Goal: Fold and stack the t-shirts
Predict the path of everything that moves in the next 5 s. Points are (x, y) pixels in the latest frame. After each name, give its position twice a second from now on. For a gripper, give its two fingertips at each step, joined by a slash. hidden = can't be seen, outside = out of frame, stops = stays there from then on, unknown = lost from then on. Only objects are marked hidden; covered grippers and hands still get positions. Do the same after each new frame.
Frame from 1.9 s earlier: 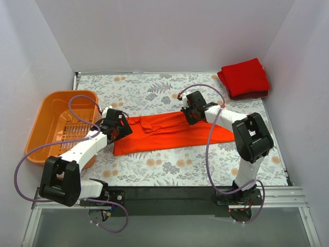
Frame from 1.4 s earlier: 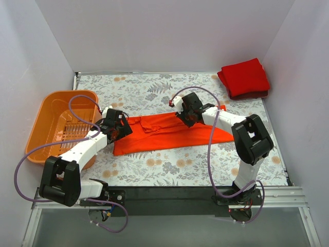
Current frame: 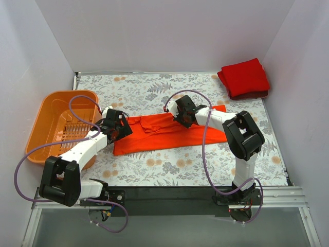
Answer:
robot's left gripper: (116, 138)/(129, 132) (116, 138)/(129, 132) (116, 138)/(129, 132) (116, 138)/(128, 132) (116, 138)/(129, 132) (116, 138)/(129, 132) (118, 132)/(129, 126) (120, 132)/(130, 127) (116, 133)/(127, 127) (121, 124)/(132, 117) (122, 142)/(132, 136)
robot's right gripper: (186, 123)/(186, 123) (189, 124)/(189, 124) (189, 123)/(189, 123) (190, 127)/(192, 125) (207, 120)/(211, 118) (217, 122)/(221, 122) (215, 119)/(219, 119) (221, 118)/(225, 119) (223, 116)/(226, 117) (172, 116)/(177, 112) (149, 131)/(154, 123)

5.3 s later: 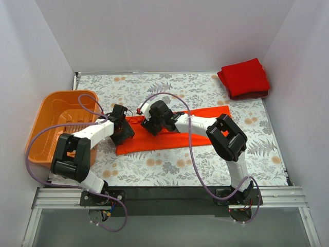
robot's left gripper: (122, 143)/(131, 137) (121, 144)/(131, 138) (121, 129)/(131, 123) (129, 118)/(139, 114) (131, 115)/(141, 111) (134, 115)/(142, 112) (137, 114)/(140, 112) (137, 113)/(138, 113) (133, 107)/(134, 106) (131, 115)/(132, 114) (130, 118)/(131, 118)
robot's right gripper: (149, 131)/(154, 122) (164, 118)/(171, 112) (160, 114)/(164, 112) (155, 120)/(160, 119) (160, 123)/(160, 123) (160, 124)/(160, 124) (159, 124)/(159, 124) (159, 124)/(159, 124) (157, 123)/(157, 123) (156, 121)/(156, 121) (155, 128)/(155, 128)

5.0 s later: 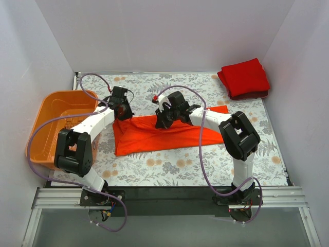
robot's left gripper: (130, 117)/(131, 116) (129, 128)/(130, 128) (127, 132)/(132, 129) (122, 139)/(133, 133) (115, 142)/(130, 134) (114, 139)/(128, 132) (114, 139)/(129, 131) (114, 139)/(129, 131) (115, 139)/(129, 131) (129, 133)/(135, 130) (131, 139)/(135, 137)
robot's right gripper: (156, 127)/(156, 127) (156, 134)/(156, 134) (155, 141)/(157, 138) (153, 139)/(156, 134) (145, 134)/(151, 129) (142, 141)/(147, 136) (142, 140)/(147, 135) (142, 141)/(147, 135) (142, 147)/(146, 142) (148, 138)/(151, 135) (159, 134)/(161, 133)

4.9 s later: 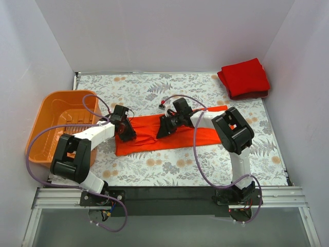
orange t-shirt: (174, 131) (175, 131) (175, 131) (175, 131) (175, 131) (178, 131) (180, 132) (182, 133) (184, 134) (180, 138) (174, 135)
robot's left gripper: (132, 139)/(135, 137) (125, 140)/(133, 136) (127, 140)/(133, 137) (122, 143)/(130, 139) (120, 149)/(128, 145) (118, 148)/(126, 144) (123, 118)/(132, 115) (132, 105)/(143, 99) (145, 122)/(153, 118) (144, 112)/(153, 110) (146, 101)/(158, 99)
robot's right gripper: (157, 137)/(159, 136) (159, 132)/(161, 131) (145, 135)/(146, 134) (156, 140)/(157, 140) (193, 128)/(198, 127) (206, 136)/(214, 136) (202, 157)/(210, 157) (202, 142)/(207, 141) (197, 153)/(201, 152) (175, 167)/(178, 165) (165, 147)/(171, 145)

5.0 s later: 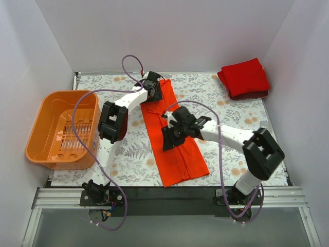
orange t-shirt: (174, 135) (174, 135) (173, 134) (170, 128) (169, 125) (169, 125) (169, 125) (169, 125) (169, 125) (169, 125) (168, 133)
robot's left gripper: (146, 102)/(157, 99) (149, 100)/(160, 97) (151, 104)/(162, 101) (154, 97)/(165, 95) (153, 92)/(167, 89) (152, 115)/(168, 110) (135, 164)/(151, 158) (140, 171)/(151, 166) (145, 174)/(155, 170) (150, 174)/(154, 173) (145, 181)/(147, 180)
robot's right gripper: (163, 150)/(169, 147) (190, 147)/(198, 145) (191, 148)/(199, 146) (184, 155)/(191, 153) (187, 148)/(195, 146) (196, 160)/(202, 159) (194, 162)/(198, 162) (196, 163)/(196, 163) (194, 165)/(194, 165) (194, 165)/(194, 165) (195, 172)/(195, 172)

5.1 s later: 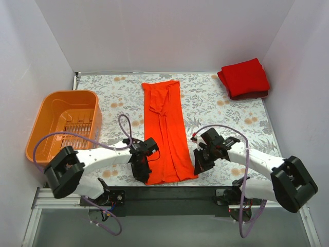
orange t-shirt: (168, 134) (165, 132) (163, 122) (162, 119) (162, 118) (162, 117) (162, 117) (162, 117) (162, 117) (162, 120) (161, 123)
robot's left gripper: (145, 183)/(146, 182) (146, 164)/(147, 164) (139, 134)/(141, 133) (141, 126)/(142, 125) (141, 124)/(143, 124) (142, 120)/(143, 119) (138, 122)/(144, 120) (144, 120)/(154, 117) (150, 142)/(157, 141) (149, 149)/(157, 147) (142, 146)/(151, 143)
robot's right gripper: (195, 173)/(195, 173) (189, 159)/(189, 159) (183, 125)/(183, 125) (184, 120)/(184, 120) (184, 121)/(184, 121) (184, 118)/(184, 118) (182, 118)/(184, 117) (176, 119)/(179, 118) (170, 129)/(171, 128) (172, 106)/(174, 106) (154, 122)/(155, 121)

